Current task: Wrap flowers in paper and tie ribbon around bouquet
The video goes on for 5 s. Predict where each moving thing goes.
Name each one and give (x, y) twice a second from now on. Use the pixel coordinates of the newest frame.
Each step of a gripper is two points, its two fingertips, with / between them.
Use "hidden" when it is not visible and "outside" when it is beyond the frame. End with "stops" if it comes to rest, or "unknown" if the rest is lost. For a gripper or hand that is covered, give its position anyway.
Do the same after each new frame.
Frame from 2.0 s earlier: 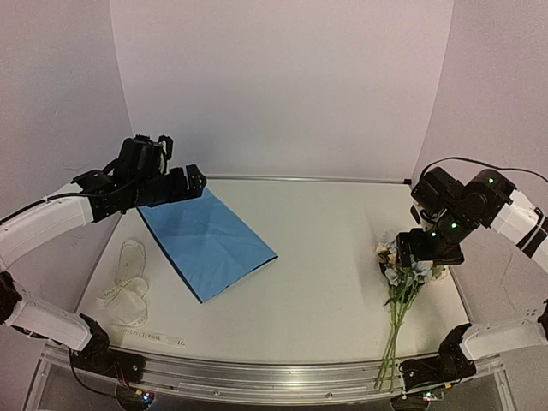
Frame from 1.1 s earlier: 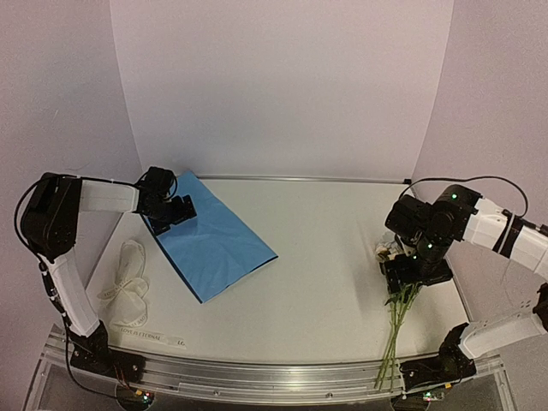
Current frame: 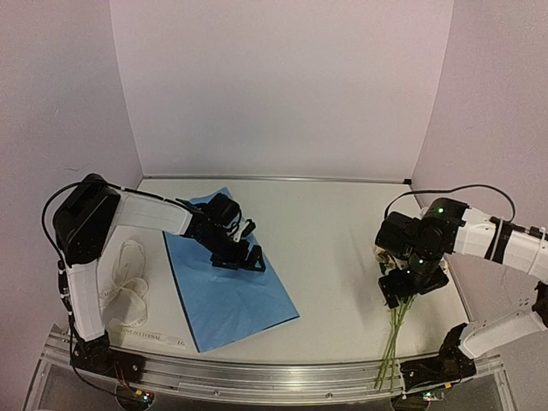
left gripper: (241, 269)/(265, 270) (192, 260)/(224, 248) (181, 276)/(210, 262) (171, 290)/(197, 275) (174, 291)/(198, 277) (176, 292)/(200, 279) (188, 287)/(199, 280) (176, 291)/(195, 279) (176, 293)/(197, 281) (183, 289)/(197, 281) (189, 286)/(196, 280)
right gripper: (392, 307)/(424, 293) (353, 306)/(384, 292) (319, 310)/(347, 300) (287, 313)/(313, 308) (283, 316)/(305, 313) (279, 319)/(297, 318) (275, 319)/(293, 318) (274, 319)/(291, 319) (273, 319)/(290, 319) (271, 318)/(286, 319) (268, 317)/(283, 319)

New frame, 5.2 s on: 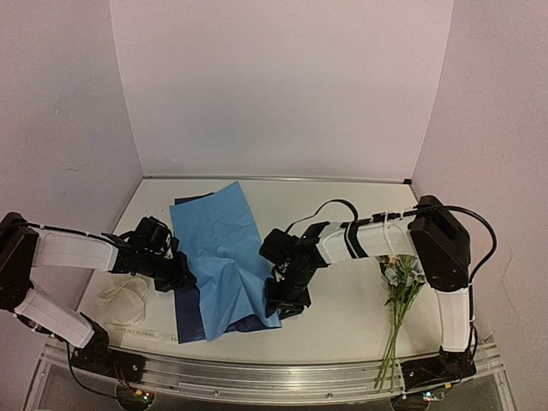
blue wrapping paper: (222, 267) (221, 267) (221, 266) (223, 264) (223, 262) (220, 245) (220, 240) (225, 251) (230, 255) stops
left gripper: (193, 285)/(196, 280) (179, 290)/(192, 282) (171, 296)/(190, 287) (173, 297)/(193, 289) (181, 288)/(191, 283) (188, 253)/(191, 249) (188, 239)/(191, 235) (188, 252)/(191, 248) stops
right gripper: (267, 317)/(282, 319) (266, 316)/(279, 318) (265, 315)/(277, 318) (265, 315)/(277, 318) (264, 315)/(276, 318) (255, 308)/(268, 312) (255, 309)/(268, 313) (233, 316)/(252, 324) (191, 315)/(221, 325) (185, 311)/(216, 321) (182, 310)/(212, 320)

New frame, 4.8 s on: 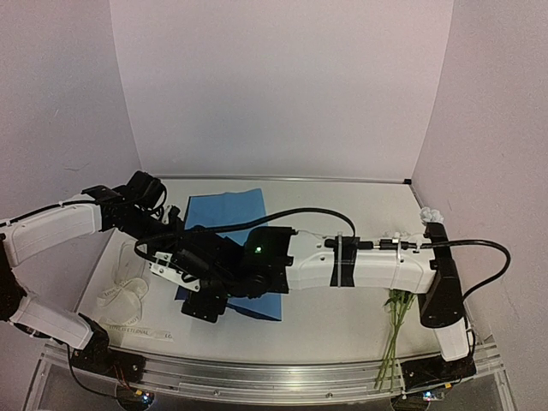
blue wrapping paper: (229, 256) (228, 256) (227, 256) (238, 253) (255, 253) (259, 250) (261, 245) (269, 241) (268, 242) (263, 243) (264, 245)
left gripper: (188, 255)/(192, 252) (187, 256)/(191, 253) (186, 258)/(189, 254) (163, 275)/(187, 259) (162, 285)/(186, 269) (203, 276)/(218, 266) (219, 275)/(232, 267) (204, 273)/(217, 265) (183, 258)/(198, 252) (210, 260)/(225, 251) (270, 277)/(283, 262)
right gripper: (182, 313)/(213, 323) (182, 306)/(210, 315) (182, 298)/(207, 308) (196, 279)/(213, 287) (224, 254)/(229, 256) (238, 244)/(242, 248) (270, 252)/(274, 256) (311, 286)/(315, 292) (338, 315)/(351, 315) (357, 314)/(379, 310) (367, 300)/(394, 299)

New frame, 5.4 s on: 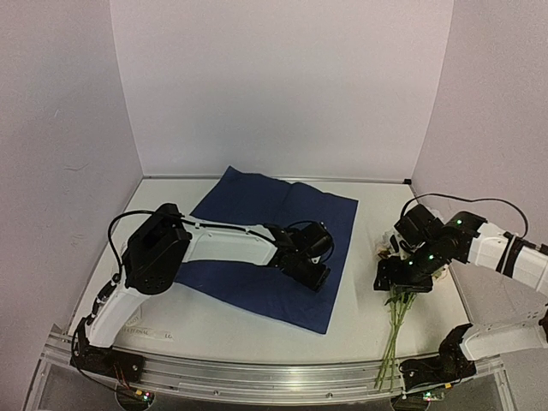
blue wrapping paper: (265, 247) (254, 264) (252, 269) (252, 269) (257, 269) (277, 272) (278, 274) (278, 274) (274, 276) stops
artificial flower bouquet: (406, 283) (406, 283) (406, 283) (404, 282) (400, 273) (406, 259) (381, 232) (333, 206) (289, 205) (285, 210) (281, 206)
left gripper: (318, 290)/(330, 271) (287, 318)/(302, 301) (271, 315)/(287, 298) (255, 266)/(264, 244) (249, 257)/(256, 238) (273, 260)/(282, 241) (274, 263)/(283, 244) (251, 253)/(259, 230) (229, 278)/(236, 256) (227, 282)/(234, 260) (226, 283)/(233, 260)
right gripper: (376, 289)/(406, 291) (383, 300)/(415, 301) (387, 313)/(417, 315) (382, 314)/(407, 319) (390, 310)/(401, 314) (400, 302)/(408, 304) (373, 268)/(382, 271) (321, 236)/(329, 239) (285, 237)/(293, 239) (283, 243)/(291, 244) (276, 240)/(289, 241)

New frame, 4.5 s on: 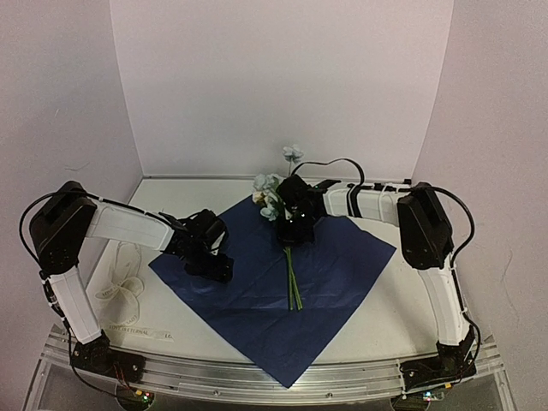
left gripper: (227, 283)/(234, 260) (226, 283)/(233, 260) (228, 275)/(234, 253) (153, 257)/(184, 245) (132, 273)/(167, 257) (139, 273)/(175, 259) (144, 270)/(180, 255) stops
right gripper: (283, 243)/(291, 244) (275, 240)/(289, 241) (274, 237)/(300, 239) (301, 254)/(333, 256) (322, 314)/(340, 319) (328, 329)/(341, 377) (326, 338)/(338, 384) (323, 331)/(337, 380) (321, 324)/(336, 374) (318, 318)/(335, 371) (311, 323)/(330, 376)

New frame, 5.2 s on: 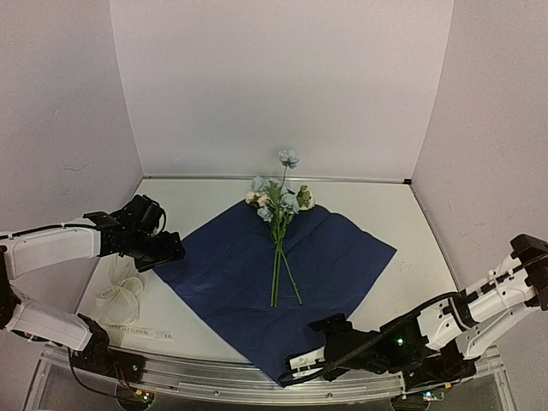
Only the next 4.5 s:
blue wrapping paper: (273, 276) (273, 275) (274, 259) stops
left gripper: (147, 270)/(184, 256) (147, 270)/(184, 256) (186, 248)/(200, 237) (222, 267)/(235, 257) (241, 294)/(254, 287) (242, 302)/(253, 295) (239, 300)/(249, 292) (233, 295)/(244, 288) stops
right gripper: (308, 325)/(327, 378) (305, 339)/(324, 372) (308, 289)/(315, 294) (303, 275)/(309, 279) (298, 266)/(305, 272) (320, 279)/(335, 274) (339, 293)/(359, 291) (341, 299)/(360, 302) (345, 298)/(361, 305) (343, 297)/(359, 307)

